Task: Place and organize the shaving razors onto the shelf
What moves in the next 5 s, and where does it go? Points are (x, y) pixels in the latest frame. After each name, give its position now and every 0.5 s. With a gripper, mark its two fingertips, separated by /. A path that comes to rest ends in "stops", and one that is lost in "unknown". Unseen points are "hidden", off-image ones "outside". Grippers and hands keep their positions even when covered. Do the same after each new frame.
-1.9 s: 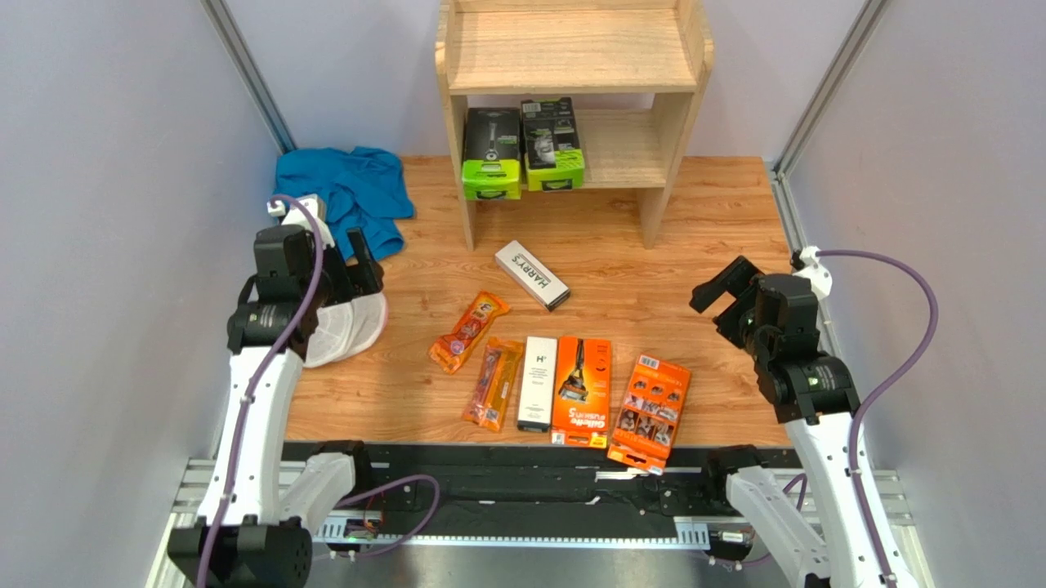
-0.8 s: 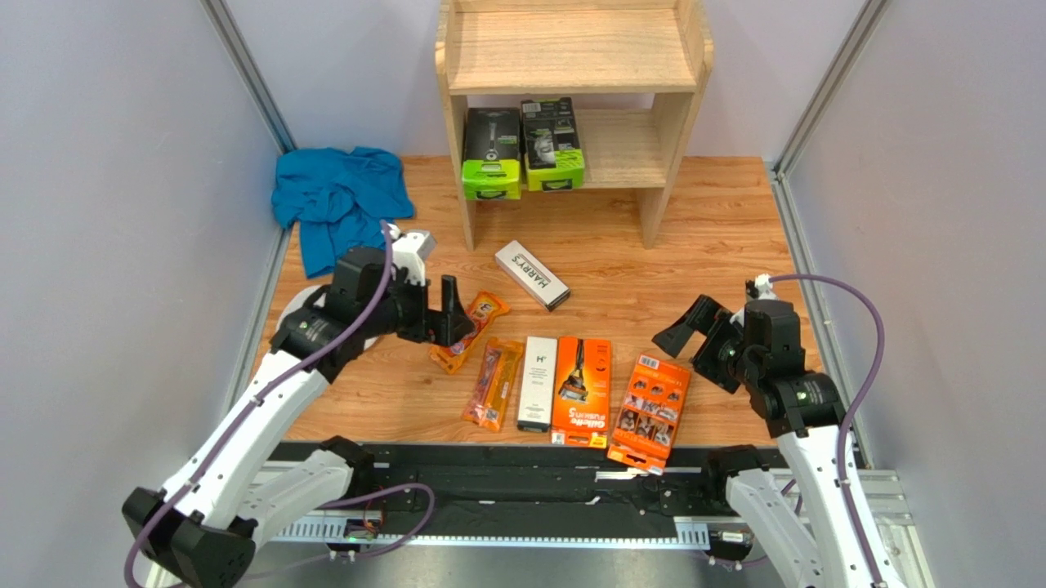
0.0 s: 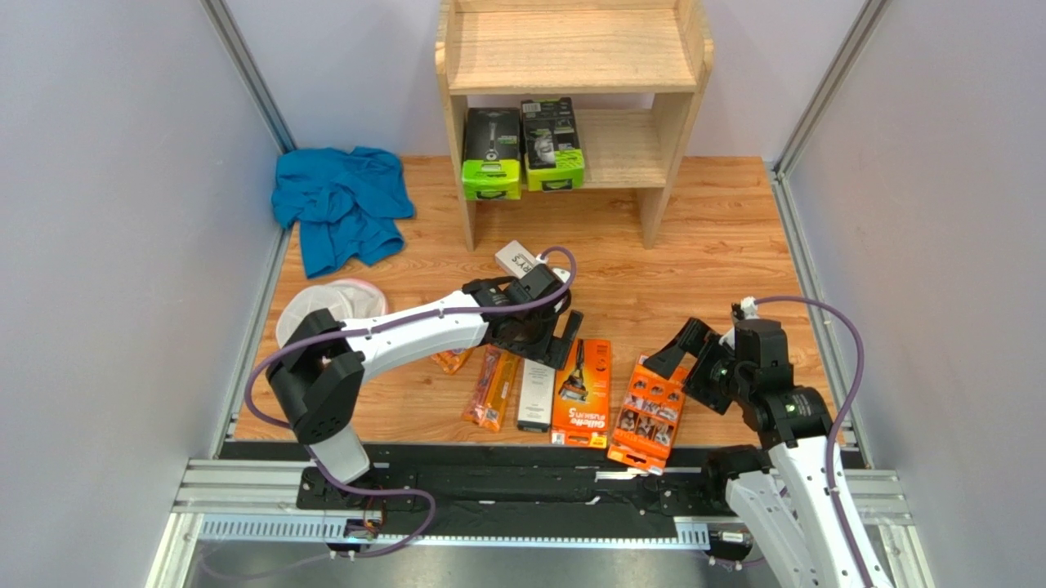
white razor box with H logo: (536, 384) (536, 384) (528, 382) (527, 381) (525, 381) (525, 369) (531, 345) (533, 341) (538, 340) (546, 346) (539, 353)
robot's left gripper: (522, 350)/(562, 364) (519, 360)/(557, 372) (515, 363)/(548, 373) (517, 361)/(549, 370) (519, 365)/(545, 372) (517, 356)/(544, 363) (521, 325)/(549, 325) (530, 327)/(557, 326) (536, 325)/(559, 323) (502, 323)/(530, 320) (519, 334)/(531, 335)
robot's right gripper: (646, 364)/(682, 387) (644, 366)/(679, 389) (643, 368)/(678, 390) (639, 372)/(672, 393) (604, 389)/(641, 401) (592, 380)/(626, 391) (555, 383)/(589, 384) (521, 370)/(551, 371) (537, 360)/(549, 361) (552, 365)/(562, 365) (555, 369)/(564, 367)

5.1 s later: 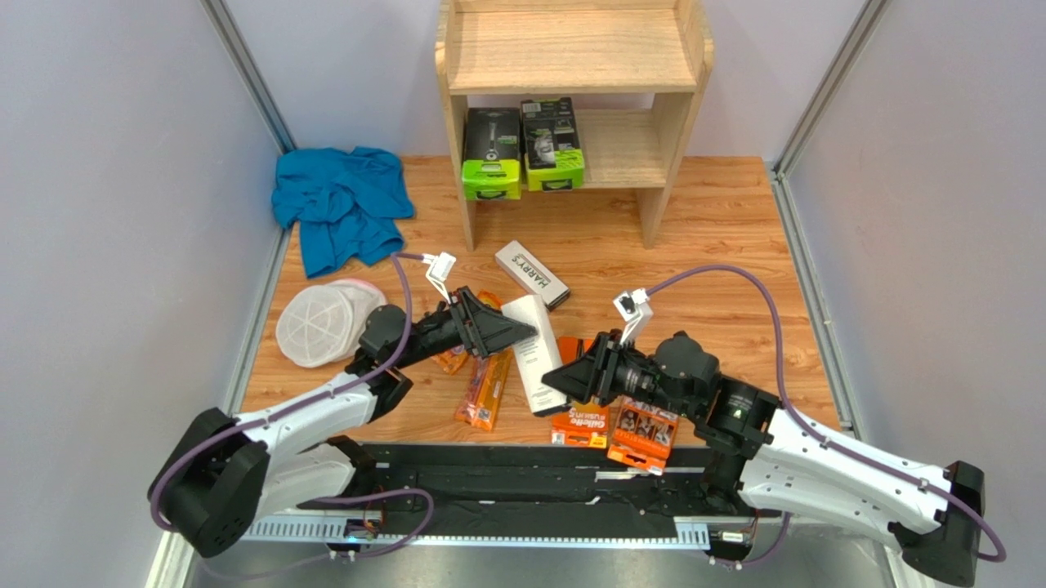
white razor box with H logo: (534, 354) (536, 354) (542, 325) (546, 296) (547, 302) (549, 306) (570, 301) (587, 288) (577, 238) (595, 189) (612, 161)
robot's left gripper: (530, 323)/(535, 328) (539, 324)/(539, 324) (542, 282)/(542, 281) (541, 266)/(542, 264) (544, 269)/(545, 267) (540, 279)/(542, 274) (513, 313)/(526, 303) (494, 334)/(511, 328) (481, 360)/(499, 355) (477, 376)/(495, 370) (477, 380)/(495, 375)
robot's right gripper: (544, 379)/(552, 376) (542, 383)/(555, 377) (574, 363)/(594, 361) (563, 352)/(582, 349) (556, 348)/(566, 347) (561, 352)/(566, 351) (581, 348)/(586, 348) (595, 323)/(601, 323) (582, 268)/(588, 269) (607, 210)/(612, 213) (619, 182)/(623, 186)

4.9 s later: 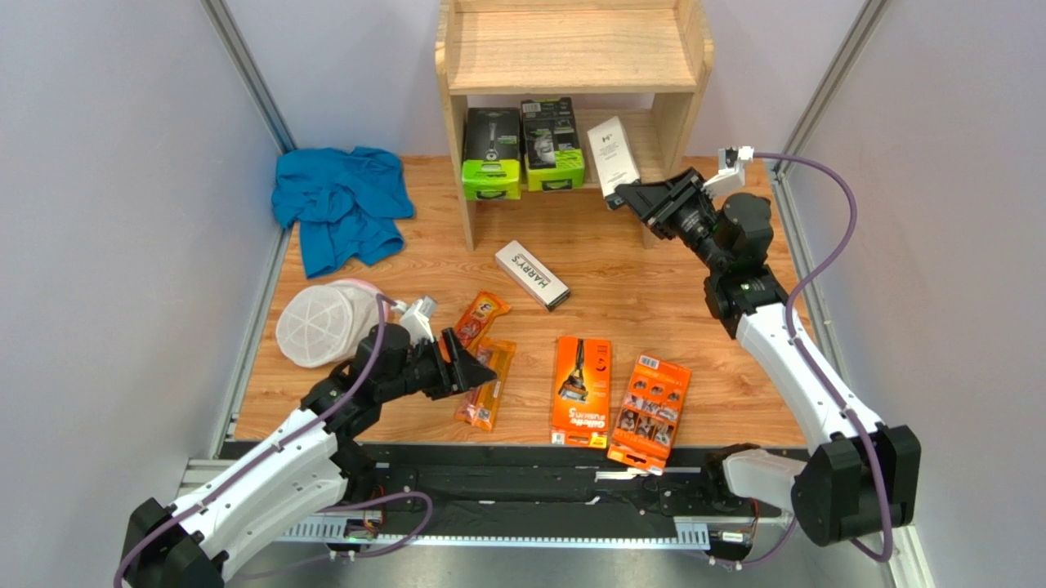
robot's right gripper: (619, 186)/(624, 190) (613, 179)/(616, 183) (604, 184)/(608, 190) (597, 177)/(601, 187) (600, 183)/(613, 206) (572, 212)/(603, 224) (562, 291)/(602, 298) (547, 293)/(586, 298) (533, 288)/(571, 292) (521, 282)/(558, 285) (513, 300)/(545, 302)

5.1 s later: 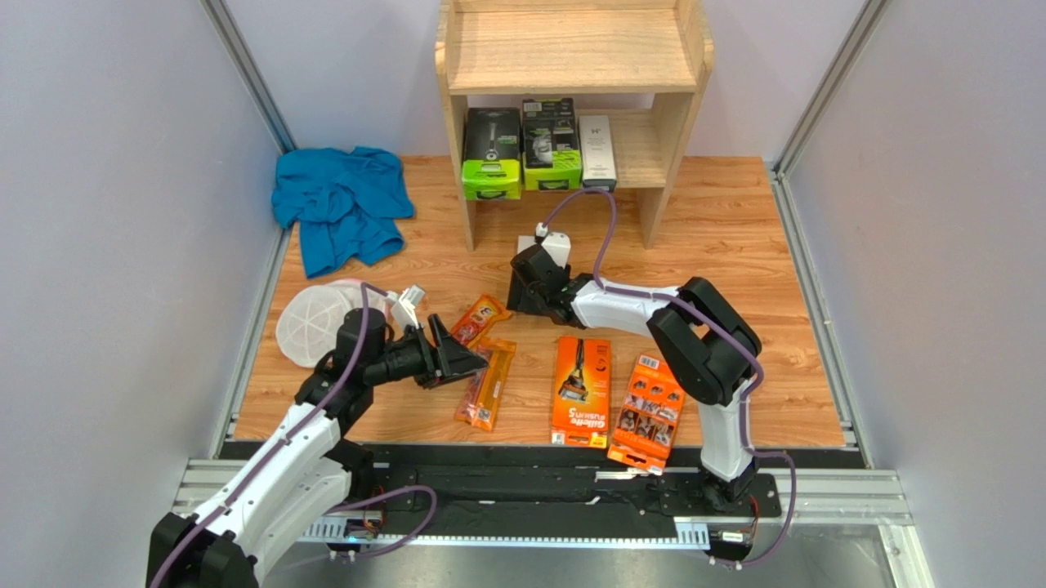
white Harry's razor box: (534, 271) (543, 303) (549, 321) (533, 333) (509, 338) (496, 341) (490, 342) (496, 329) (504, 301) (509, 294) (514, 297)
robot's left gripper: (473, 369)/(486, 362) (469, 365)/(483, 357) (474, 352)/(489, 340) (481, 334)/(493, 324) (483, 331)/(494, 320) (485, 330)/(495, 320) (489, 328)/(494, 323) (495, 315)/(498, 311) (506, 278)/(507, 275) (514, 272)/(512, 268) (522, 280)/(520, 276)
robot's right gripper: (518, 299)/(544, 303) (526, 316)/(547, 318) (542, 367)/(565, 365) (529, 383)/(552, 378) (506, 381)/(529, 375) (497, 383)/(520, 376) (487, 386)/(524, 374) (536, 357)/(570, 355) (520, 362)/(540, 365) (519, 346)/(533, 349) (520, 342)/(525, 344)

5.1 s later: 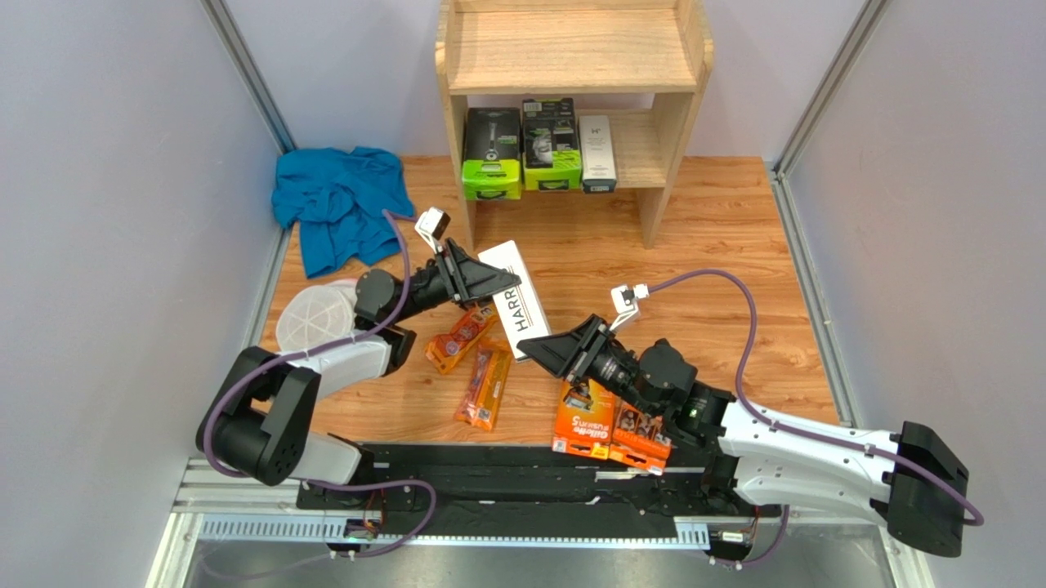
white Harry's razor box: (515, 299) (521, 301) (528, 307) (568, 274) (598, 224) (625, 181) (634, 159) stops
robot's left gripper: (522, 280)/(519, 277) (516, 294)/(518, 286) (447, 297)/(477, 291) (434, 329)/(467, 323) (433, 340)/(466, 333) (432, 345)/(466, 338) (432, 348)/(465, 342) (432, 349)/(465, 344) (434, 350)/(466, 346) stops
robot's right gripper: (520, 343)/(525, 344) (525, 344)/(531, 346) (532, 348)/(539, 350) (567, 316)/(575, 320) (601, 260)/(608, 266) (623, 211)/(628, 219) (632, 177)/(636, 186) (628, 179)/(631, 188) (624, 177)/(629, 193) (626, 171)/(634, 197) (628, 184)/(633, 200)

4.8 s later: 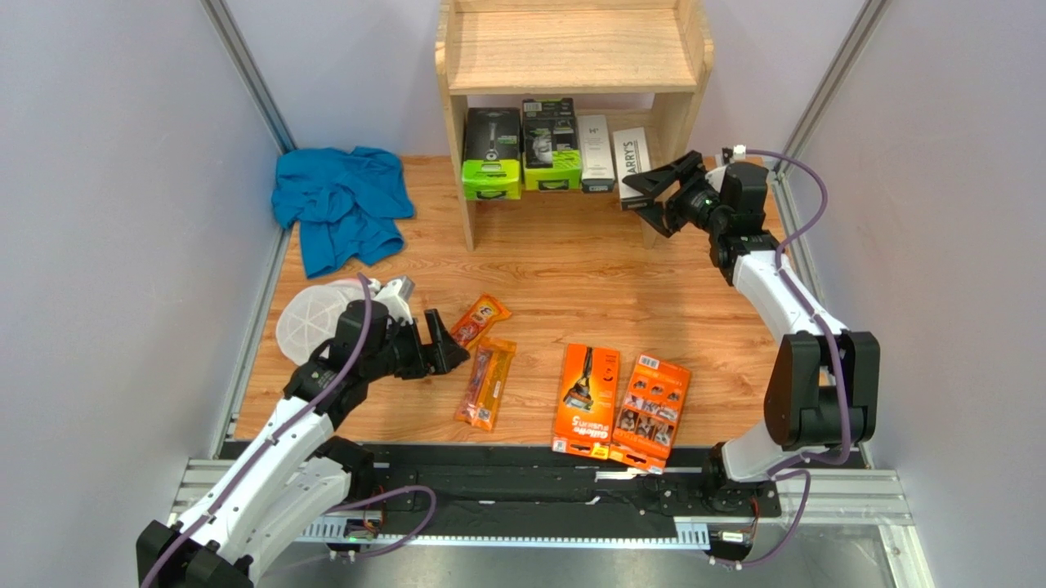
orange disposable razor packet: (485, 384) (485, 384) (485, 384) (485, 384) (485, 384) (485, 384) (487, 383) (492, 377) (515, 343) (528, 327) (536, 320)
robot's left gripper: (435, 358)/(467, 354) (436, 358)/(467, 354) (436, 360)/(467, 356) (436, 360)/(467, 356) (440, 361)/(473, 358) (465, 376)/(498, 378) (475, 376)/(501, 382) (485, 376)/(492, 378) (515, 336)/(520, 337) (530, 319)/(534, 319) (539, 310)/(542, 310)
robot's right gripper: (628, 177)/(636, 202) (625, 179)/(629, 192) (626, 167)/(630, 190) (635, 210)/(646, 238) (640, 240)/(660, 266) (636, 271)/(657, 297) (634, 301)/(656, 326) (632, 313)/(654, 336) (579, 354)/(604, 366) (533, 347)/(558, 358) (521, 340)/(529, 343)

